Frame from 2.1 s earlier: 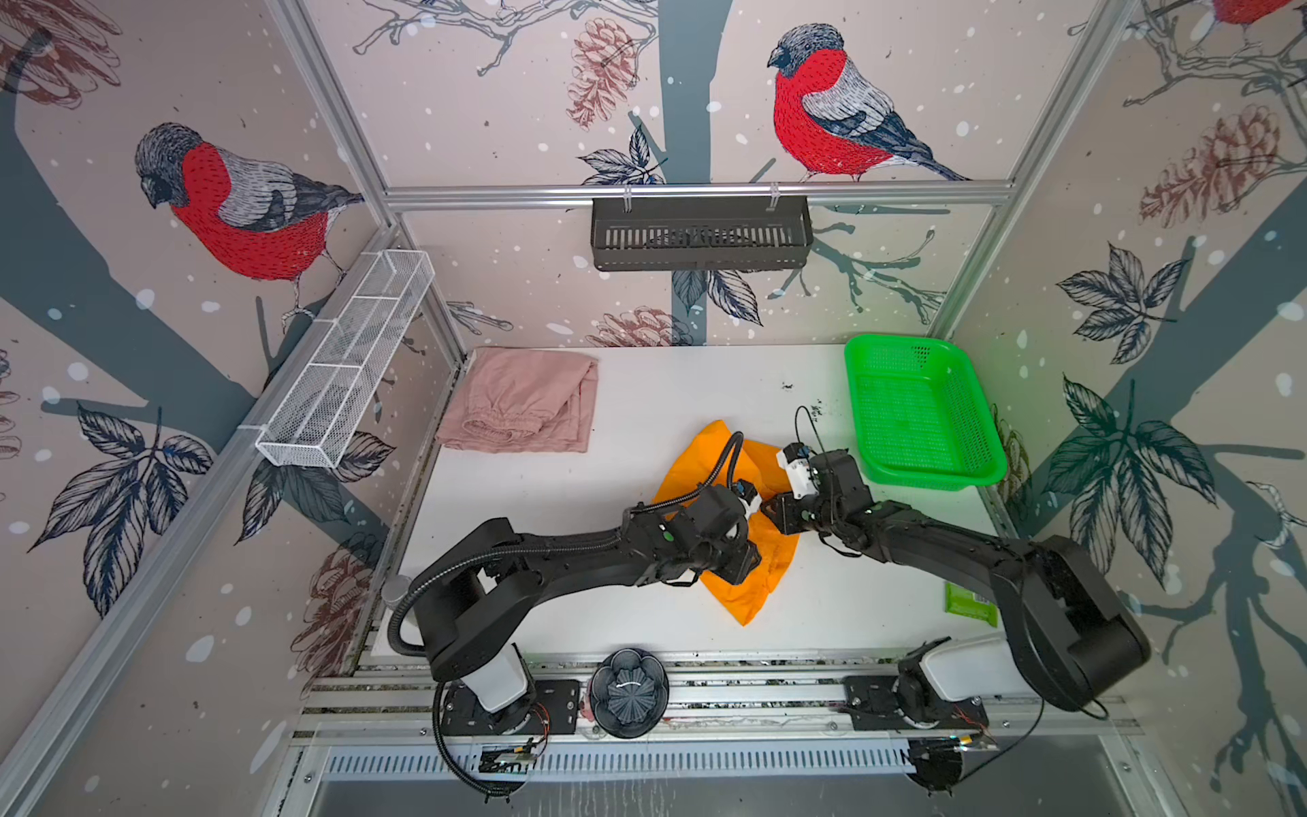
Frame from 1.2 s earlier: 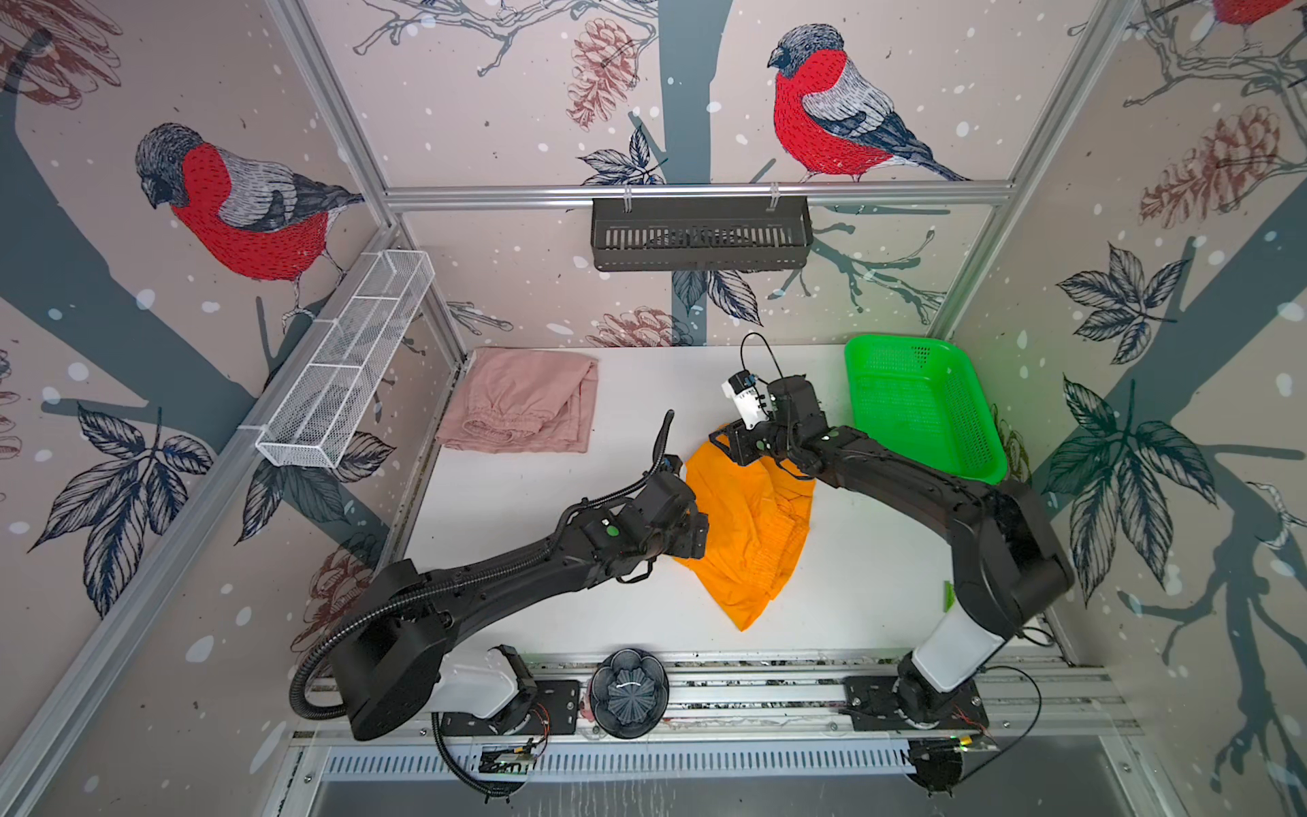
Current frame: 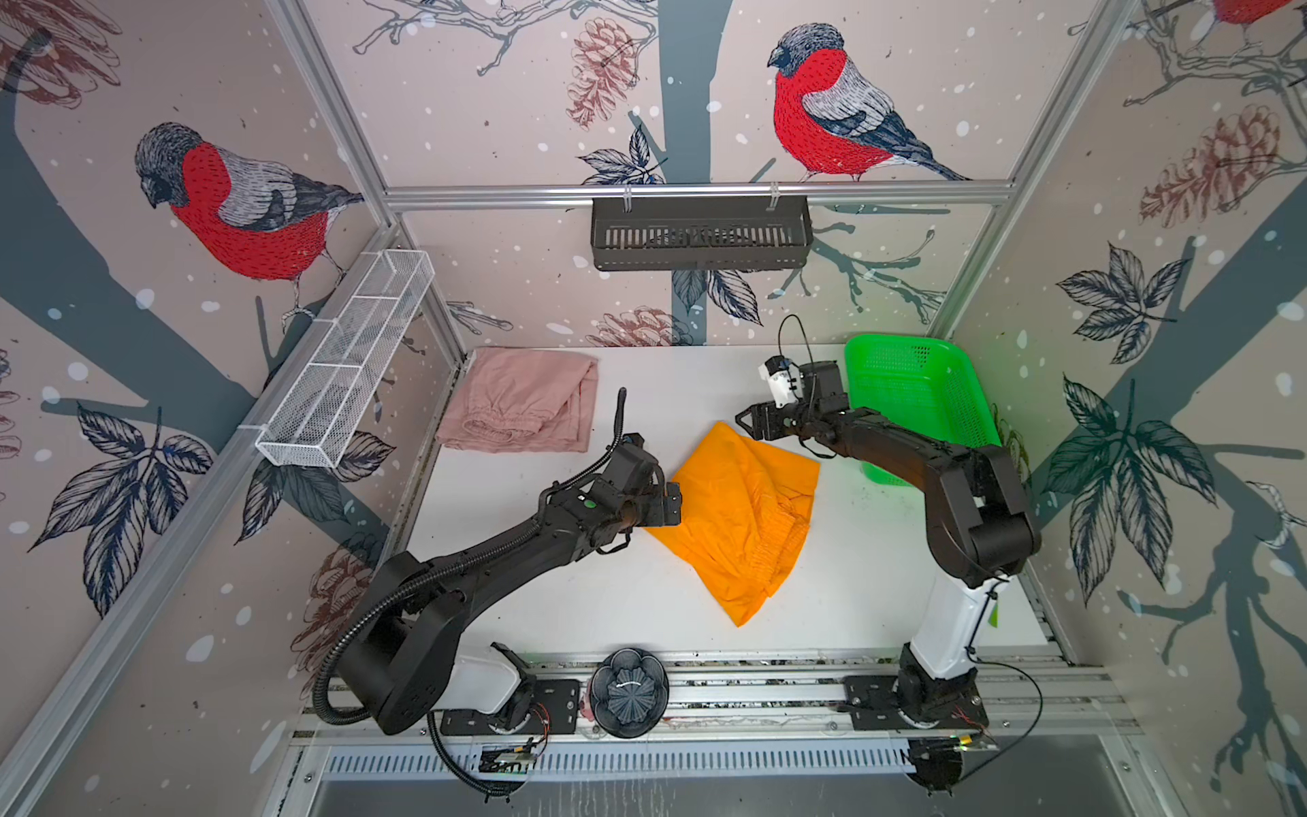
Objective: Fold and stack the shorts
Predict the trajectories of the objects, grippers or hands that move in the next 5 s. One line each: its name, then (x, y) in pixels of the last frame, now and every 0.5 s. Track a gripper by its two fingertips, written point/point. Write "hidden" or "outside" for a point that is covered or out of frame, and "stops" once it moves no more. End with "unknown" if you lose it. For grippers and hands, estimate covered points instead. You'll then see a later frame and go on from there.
orange shorts: (737, 517) (737, 517) (744, 497) (752, 472) stops
folded pink shorts: (521, 400) (521, 400) (521, 400) (521, 400) (521, 400) (521, 400) (531, 422) (553, 466) (564, 482) stops
robot's left gripper: (633, 499)/(680, 498) (611, 508)/(657, 502) (595, 509)/(642, 500) (574, 478)/(623, 467) (536, 402)/(584, 393) (539, 375)/(580, 368) (546, 419)/(583, 408) (573, 477)/(610, 456) (596, 452)/(635, 433) (658, 481)/(692, 466) (685, 485)/(712, 474)
robot's right gripper: (737, 419)/(761, 414) (708, 450)/(737, 434) (723, 435)/(738, 429) (753, 404)/(784, 404) (747, 408)/(784, 400) (741, 477)/(775, 462) (751, 484)/(785, 471) (762, 450)/(800, 445) (767, 418)/(806, 416) (768, 428)/(806, 428) (771, 435)/(802, 434)

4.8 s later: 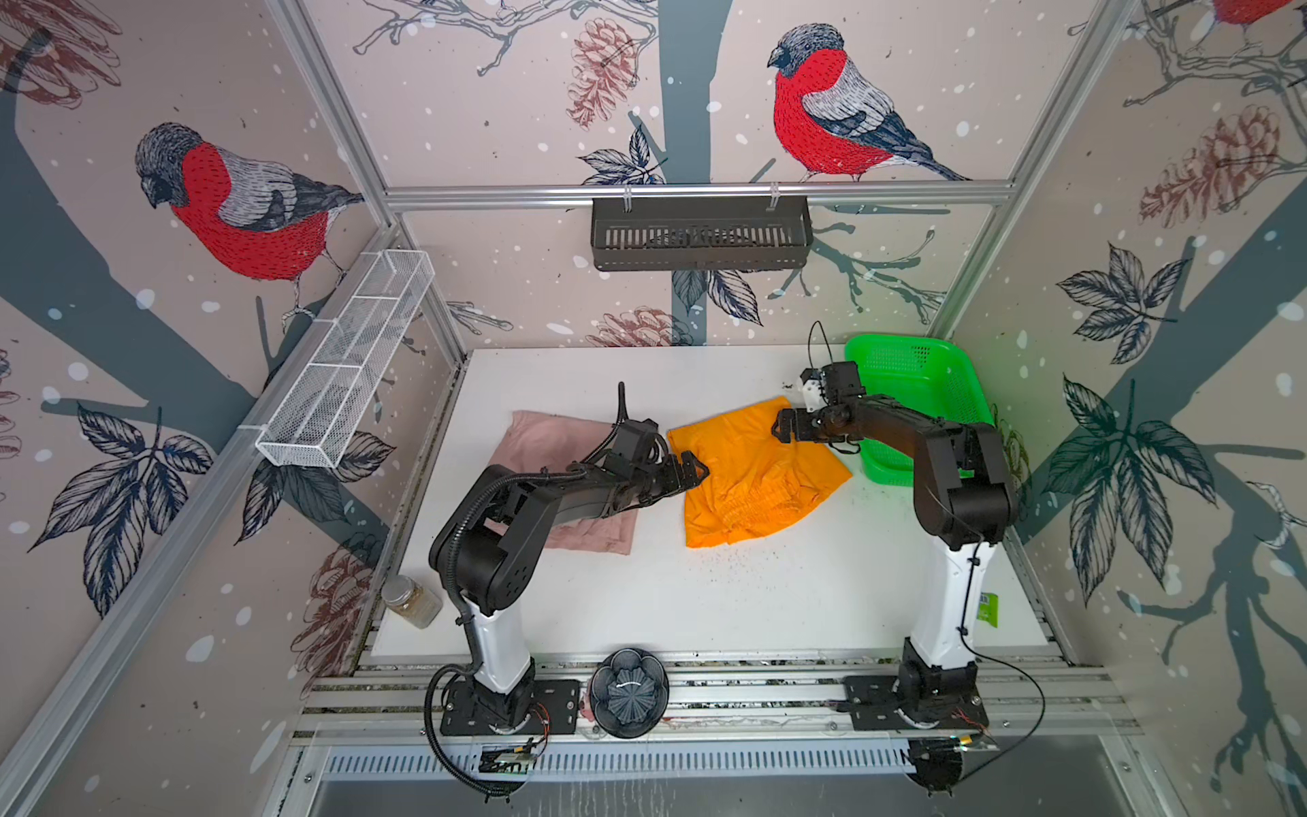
orange shorts: (754, 472) (755, 479) (748, 486) (688, 488) (585, 469) (575, 471) (572, 475) (570, 478) (545, 453) (521, 427) (510, 411)
folded pink shorts: (564, 482) (564, 482) (564, 482) (564, 482) (564, 482) (564, 482) (564, 482) (564, 482) (541, 459) (519, 435) (506, 420)
robot's left gripper: (674, 486)/(708, 472) (695, 484)/(705, 480) (700, 472)/(701, 472) (668, 461)/(670, 461) (542, 440)/(543, 440) (518, 440)/(520, 439) (482, 436)/(531, 424) (551, 473)/(598, 459) (555, 490)/(599, 475) (522, 441)/(563, 426) (501, 409)/(543, 399)
robot's right gripper: (771, 432)/(809, 432) (775, 450)/(795, 453) (784, 465)/(787, 466) (720, 471)/(720, 471) (633, 451)/(634, 451) (604, 459)/(606, 459) (604, 471)/(629, 468) (656, 458)/(689, 444) (696, 479)/(730, 468) (700, 473)/(735, 466) (733, 438)/(772, 433)

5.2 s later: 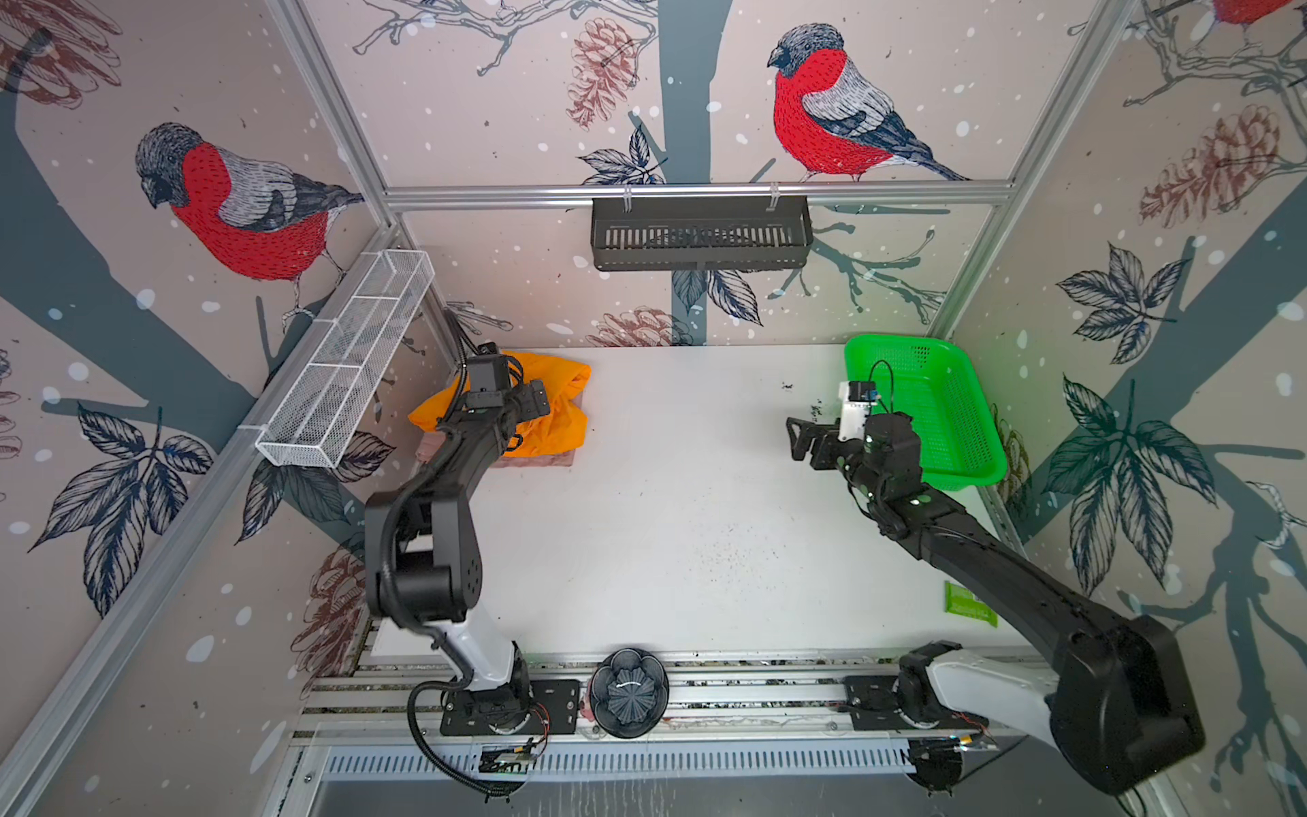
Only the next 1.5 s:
robot's left gripper: (493, 404)/(540, 393) (484, 478)/(535, 463) (491, 478)/(542, 467) (505, 461)/(555, 457)
robot's right gripper: (790, 421)/(835, 422) (886, 475)/(940, 494) (864, 466)/(915, 474) (860, 451)/(912, 458)

